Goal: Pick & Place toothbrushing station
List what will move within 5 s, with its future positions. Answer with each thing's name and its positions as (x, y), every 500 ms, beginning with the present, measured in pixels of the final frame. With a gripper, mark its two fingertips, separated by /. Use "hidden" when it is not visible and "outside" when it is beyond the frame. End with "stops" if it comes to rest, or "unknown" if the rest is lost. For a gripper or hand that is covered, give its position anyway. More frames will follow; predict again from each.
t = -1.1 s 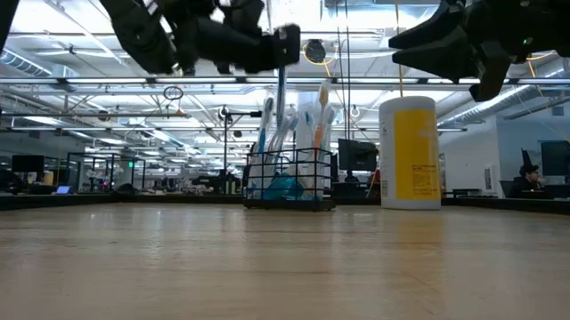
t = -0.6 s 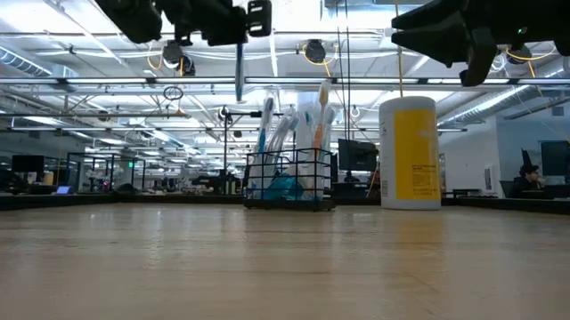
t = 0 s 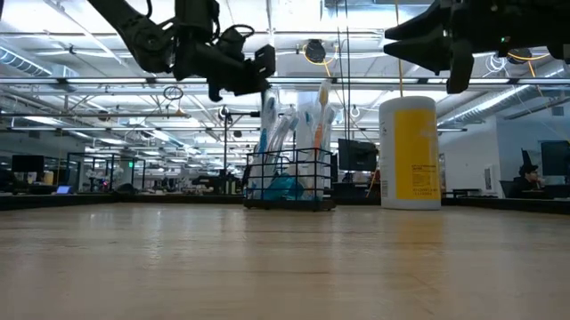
blue toothbrush in clear wrapper: (265, 105) (269, 132) (266, 148) stops
robot's left gripper: (271, 85)/(272, 85) (277, 114)/(277, 114) (273, 136)/(274, 136) (270, 139)/(276, 138) (244, 99)/(254, 96) (197, 19)/(199, 16) (174, 47)/(174, 46) (159, 66)/(159, 66) (153, 76)/(152, 75) (152, 88)/(151, 86) (152, 88)/(151, 86)
robot's right gripper: (384, 48)/(386, 35) (384, 49)/(385, 37) (384, 49)/(385, 37) (384, 50)/(385, 38) (383, 50)/(384, 41) (386, 31)/(386, 31) (416, 53)/(416, 53) (443, 98)/(443, 98) (437, 112)/(437, 112) stops

